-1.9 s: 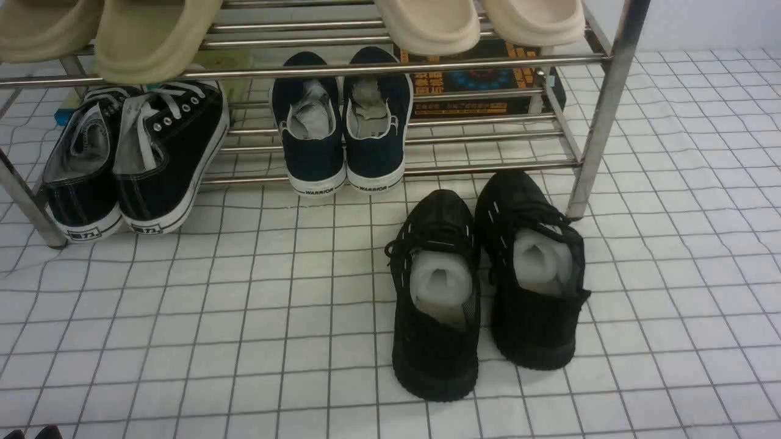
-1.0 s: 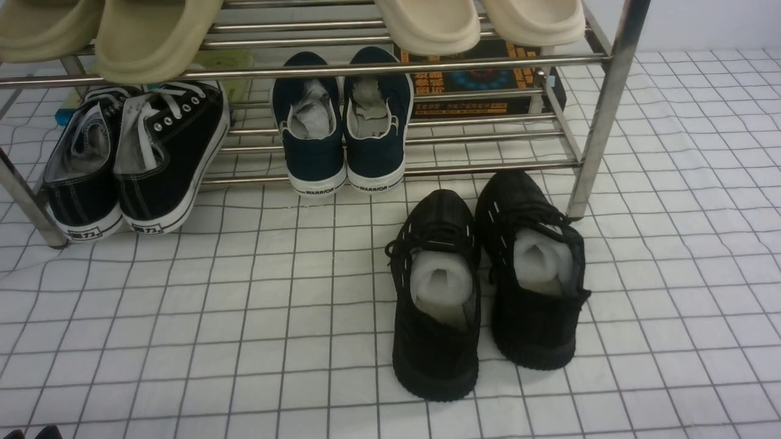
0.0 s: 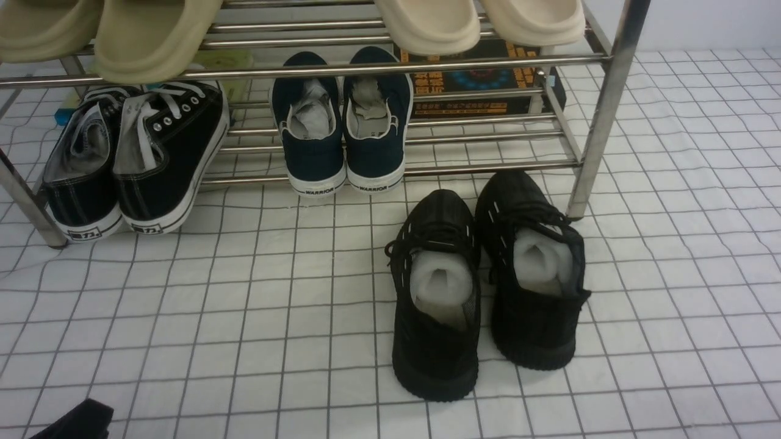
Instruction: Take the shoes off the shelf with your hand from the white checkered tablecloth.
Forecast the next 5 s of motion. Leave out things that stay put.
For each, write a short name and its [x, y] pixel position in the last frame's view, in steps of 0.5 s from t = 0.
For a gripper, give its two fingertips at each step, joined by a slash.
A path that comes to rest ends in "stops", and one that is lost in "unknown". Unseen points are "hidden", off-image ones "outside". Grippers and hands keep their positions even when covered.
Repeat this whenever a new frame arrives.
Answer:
black canvas sneaker with white laces: [89, 162] [89, 162] [89, 162] [89, 162] [89, 162] [90, 162] [41, 196] [37, 241] [47, 286] [56, 332] [56, 332]
robot's left gripper: [98, 436]/[103, 416] outside [8, 278]/[9, 278] [11, 156]/[15, 152] [17, 173]/[48, 149] [54, 193]/[78, 173] outside outside outside outside [61, 167]/[66, 165]

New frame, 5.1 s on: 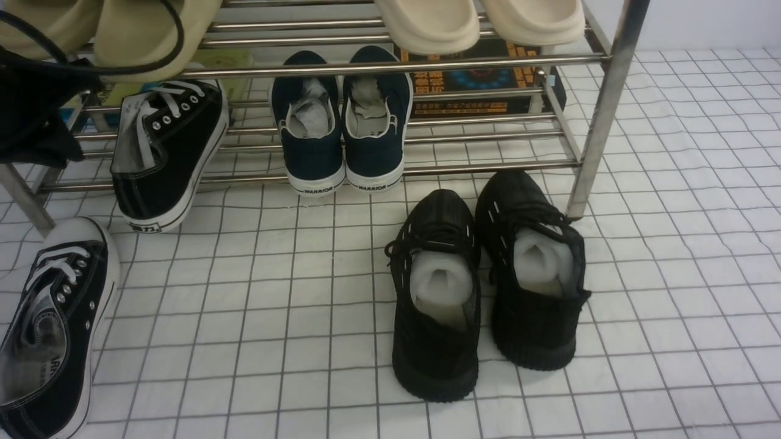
black canvas sneaker with white laces: [168, 151] [168, 151] [154, 168] [164, 235] [163, 300] [160, 327] stops
robot's left gripper: [67, 158]/[78, 153] [102, 169]/[135, 151] [114, 193]/[115, 192] [116, 267]/[119, 267] [111, 339]/[113, 338] [109, 377]/[112, 376] [50, 331]/[85, 321] [22, 392]/[23, 392] [11, 372]/[12, 372] [26, 394]/[27, 394] outside

